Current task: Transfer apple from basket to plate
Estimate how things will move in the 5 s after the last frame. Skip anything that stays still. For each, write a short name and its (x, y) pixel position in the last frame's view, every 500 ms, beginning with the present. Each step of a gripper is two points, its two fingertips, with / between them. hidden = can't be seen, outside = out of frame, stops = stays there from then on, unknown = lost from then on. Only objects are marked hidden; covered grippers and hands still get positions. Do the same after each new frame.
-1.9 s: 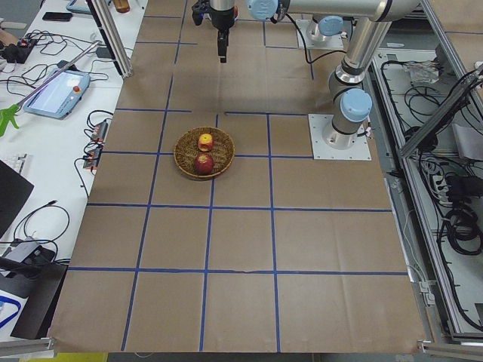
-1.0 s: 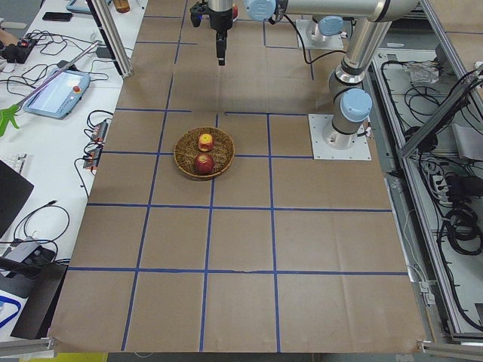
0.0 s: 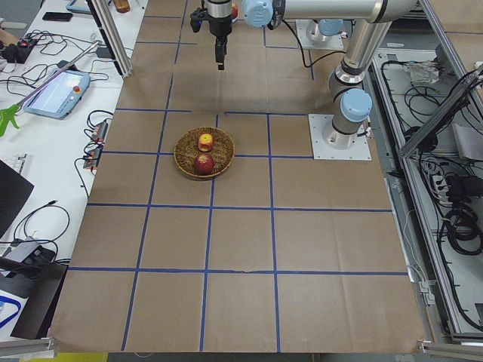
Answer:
yellow-red apple: (205, 142) (205, 142) (205, 142) (205, 142) (207, 134) (212, 115) (216, 95) (219, 81) (221, 70) stops
robot's left gripper: (220, 70)/(223, 56) (201, 87)/(207, 74) (200, 131)/(204, 116) (203, 142)/(206, 126) (205, 146)/(208, 131) (205, 142)/(207, 133) (213, 102)/(215, 94) (223, 76)/(225, 69) (223, 73)/(225, 67) (221, 72)/(224, 66) (216, 69)/(220, 58)

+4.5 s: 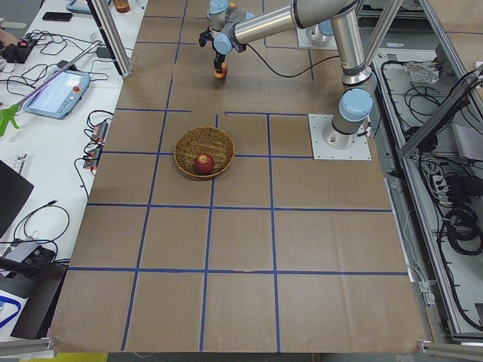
yellow-red apple: (220, 71) (220, 71) (220, 71) (220, 71) (220, 71) (220, 71) (220, 71) (220, 71) (218, 70) (215, 60) (209, 35)
robot's left gripper: (221, 72)/(224, 66) (216, 70)/(221, 59) (206, 63)/(210, 51) (216, 58)/(218, 44) (224, 57)/(225, 42) (223, 58)/(224, 44) (223, 60)/(224, 45) (222, 61)/(223, 47) stops
robot's right gripper: outside outside outside outside (230, 19)/(229, 8) (224, 53)/(224, 41) (222, 72)/(221, 60) (223, 77)/(222, 65) (222, 76)/(221, 67) (217, 71)/(216, 64) (210, 44)/(210, 37)

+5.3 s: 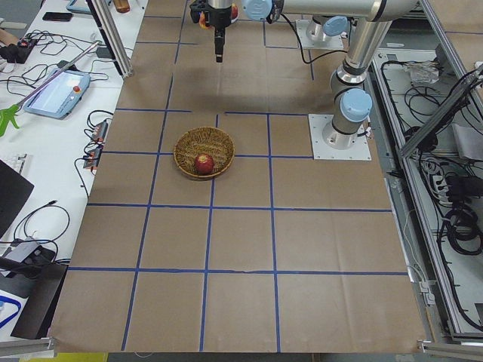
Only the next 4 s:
robot's right gripper: (210, 24)/(209, 17) outside outside (224, 0)/outside (225, 2)/outside outside outside outside outside

